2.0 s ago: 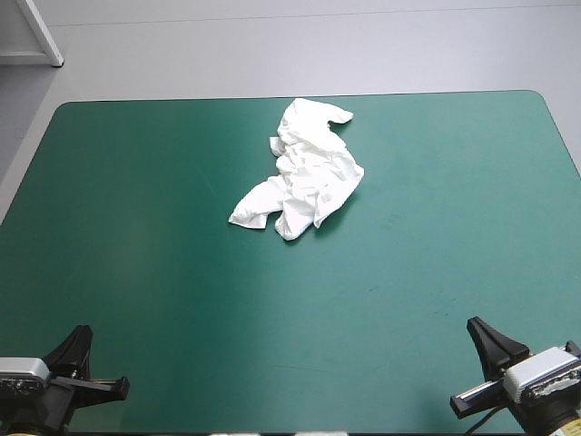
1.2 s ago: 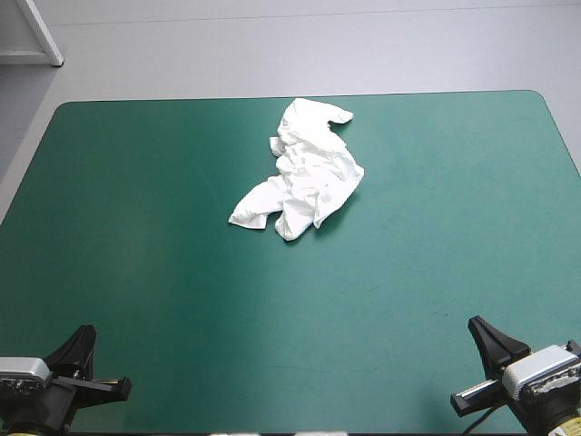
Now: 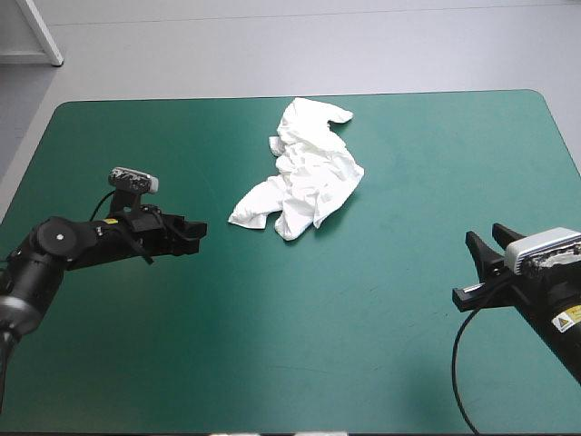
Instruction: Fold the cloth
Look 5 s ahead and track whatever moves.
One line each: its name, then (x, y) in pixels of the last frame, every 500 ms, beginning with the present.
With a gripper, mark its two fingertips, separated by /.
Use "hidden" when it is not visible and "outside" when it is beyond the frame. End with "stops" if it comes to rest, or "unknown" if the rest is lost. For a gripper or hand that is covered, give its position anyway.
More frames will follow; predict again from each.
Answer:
white T-shirt: (302, 173) (303, 173) (303, 173) (303, 173) (303, 173) (303, 172) (304, 170) (298, 149) (329, 159) (328, 254) (307, 257)
left gripper: (203, 223)/(206, 230) (222, 219)/(223, 227) (241, 214)/(240, 225) (242, 216)/(243, 221) (241, 216)/(242, 221) (236, 209)/(237, 213) (224, 190)/(224, 195) (190, 125)/(192, 130) (83, 33)/(88, 35) outside (74, 48)/(82, 56)
right gripper: (469, 233)/(497, 225) (451, 215)/(480, 205) (434, 196)/(463, 185) (376, 175)/(389, 168) (347, 169)/(357, 155) (355, 169)/(358, 163) (367, 152)/(369, 147) (396, 91)/(399, 85) (513, 27)/(519, 21) outside (466, 80)/(476, 70)

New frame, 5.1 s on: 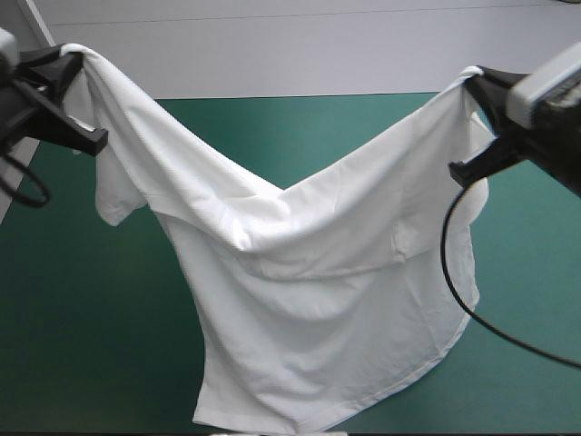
left gripper: (74, 48)/(82, 56) (192, 118)/(194, 122) (205, 130)/(208, 136) (181, 242)/(186, 249) (182, 290)/(186, 303) (192, 316)/(193, 336) (199, 336)/(199, 361) (197, 332)/(198, 349) (195, 327)/(197, 337) stops
right gripper: (466, 80)/(476, 70) (390, 115)/(393, 110) (415, 101)/(419, 85) (473, 108)/(482, 99) (482, 114)/(491, 107) (476, 119)/(485, 111) (471, 131)/(479, 122) (465, 181)/(476, 169) (459, 231)/(473, 216) (459, 248)/(469, 235) (460, 264)/(465, 253)

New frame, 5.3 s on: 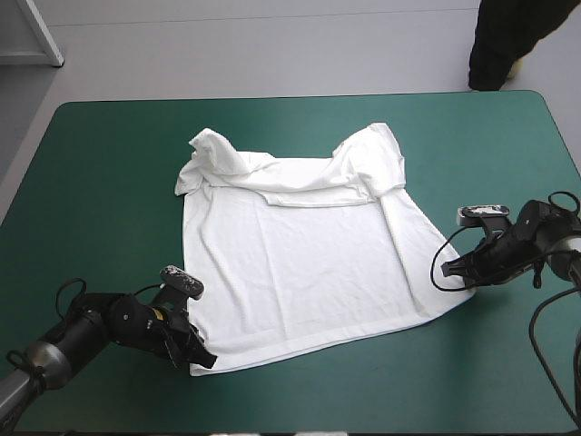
white T-shirt: (306, 247) (301, 219) (350, 160) (378, 184) (406, 209) (422, 235) (416, 250) (420, 252) stops
left gripper: (196, 331)/(198, 336) (204, 262)/(206, 267) (118, 68)/(124, 74) (107, 43)/(114, 47) (97, 18)/(104, 20) (113, 4)/(120, 6) (169, 102)/(172, 106) (229, 168)/(237, 177) (315, 255)/(321, 279) (379, 318)/(384, 351) (385, 312)/(388, 340)
right gripper: (461, 274)/(463, 265) (455, 187)/(458, 181) (489, 26)/(497, 18) (466, 29)/(472, 21) (442, 31)/(447, 23) (388, 57)/(392, 50) (346, 130)/(349, 124) (361, 141)/(362, 123) (445, 136)/(452, 122) (507, 143)/(519, 132) (512, 196)/(520, 180)

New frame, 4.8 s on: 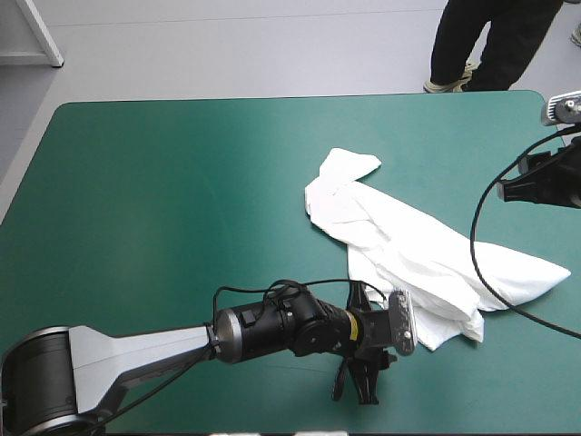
white T-shirt: (420, 252) (420, 252) (415, 251) (392, 249) (342, 250) (295, 252) (288, 253) stops
left gripper: (393, 327)/(396, 359) (367, 282)/(370, 304) (331, 247)/(331, 268) (256, 202)/(262, 217) (207, 202)/(213, 212) (162, 202)/(168, 209) (184, 237)/(191, 243) (201, 272)/(211, 283) (219, 292)/(227, 309) (232, 301)/(238, 314) (235, 306)/(238, 312)
right gripper: (519, 163)/(535, 154) (494, 253)/(490, 229) (466, 272)/(463, 260) (431, 268)/(432, 261) (341, 262)/(342, 255) (257, 255)/(258, 248) (289, 226)/(285, 207) (366, 187)/(358, 164) (418, 167)/(409, 140) (412, 169)/(404, 142) (388, 176)/(384, 152)

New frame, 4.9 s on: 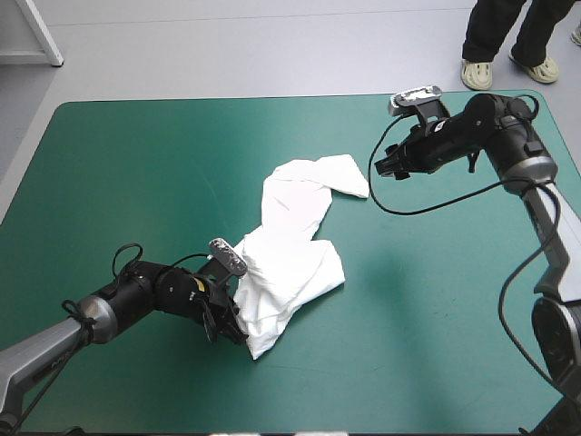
white T-shirt: (290, 253) (290, 253) (290, 253) (287, 247) (267, 184) (267, 112) (287, 162) (286, 210) (278, 225) (295, 241) (296, 252)
left gripper: (235, 306)/(238, 312) (235, 306)/(238, 312) (235, 306)/(238, 312) (212, 249)/(214, 254) (111, 93)/(116, 101) outside outside outside (83, 21)/(89, 23) (160, 72)/(164, 77) (168, 110)/(171, 117)
right gripper: (392, 174)/(388, 149) (374, 179)/(372, 163) (356, 184)/(357, 177) (361, 139)/(364, 133) (407, 46)/(411, 39) outside outside outside (469, 24)/(475, 22) (413, 72)/(416, 67) (395, 91)/(398, 82)

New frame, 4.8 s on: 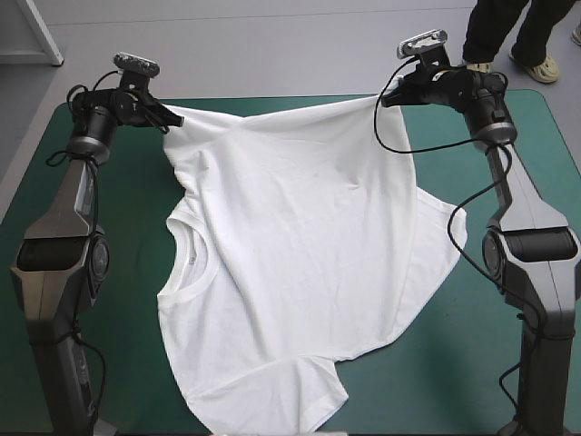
white T-shirt: (296, 249) (296, 258) (296, 258) (296, 258) (296, 258) (296, 258) (296, 258) (295, 258) (308, 251) (330, 238) (352, 225)
left gripper: (164, 107)/(167, 112) (178, 115)/(181, 128) (156, 112)/(161, 122) (133, 109)/(140, 117) (105, 214)/(138, 226) (115, 217)/(146, 229) (119, 219)/(149, 232) (122, 220)/(152, 235) (132, 223)/(158, 236) (146, 227)/(165, 237) (161, 232)/(173, 237)
right gripper: (397, 85)/(399, 80) (392, 103)/(394, 88) (454, 58)/(468, 49) (517, 12)/(543, 10) (443, 194)/(469, 179) (410, 230)/(429, 216) (423, 228)/(435, 218) (436, 226)/(442, 219) (456, 209)/(459, 204) (481, 183)/(483, 177) (506, 156)/(508, 151)

